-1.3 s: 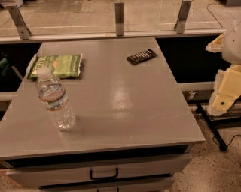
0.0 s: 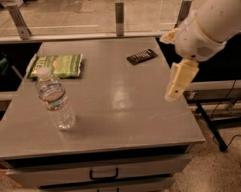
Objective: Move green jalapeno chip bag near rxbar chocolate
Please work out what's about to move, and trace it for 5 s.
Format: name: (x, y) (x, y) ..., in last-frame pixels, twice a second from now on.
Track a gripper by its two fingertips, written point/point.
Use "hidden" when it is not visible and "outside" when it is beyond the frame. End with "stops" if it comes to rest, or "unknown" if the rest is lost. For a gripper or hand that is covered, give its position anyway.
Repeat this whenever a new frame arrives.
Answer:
green jalapeno chip bag: (55, 66) (55, 66) (55, 66) (55, 66) (55, 66) (55, 66) (55, 66) (55, 66) (55, 64) (58, 58) (71, 44)
robot gripper with yellow fingers: (169, 99)/(161, 39) (121, 90)/(112, 30) (102, 87)/(92, 27) (96, 85)/(86, 26) (81, 76)/(78, 24) (68, 70)/(72, 26) (62, 73)/(70, 34) (56, 75)/(68, 43) (57, 71)/(66, 53) (65, 61)/(67, 56) (77, 47)/(79, 41)

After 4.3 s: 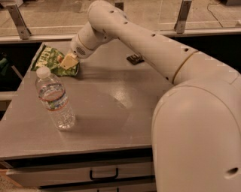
green jalapeno chip bag: (54, 62) (67, 49) (79, 35) (92, 27) (101, 33) (106, 37) (108, 39) (109, 41) stops
robot gripper with yellow fingers: (61, 66)/(63, 60) (73, 52)/(75, 46) (85, 37)/(87, 32) (97, 28)/(99, 24) (105, 35)/(108, 31) (110, 39)/(112, 35) (113, 43)/(121, 29) (116, 47)/(132, 18) (119, 51)/(143, 8) (121, 52)/(152, 5) (122, 47)/(157, 0)

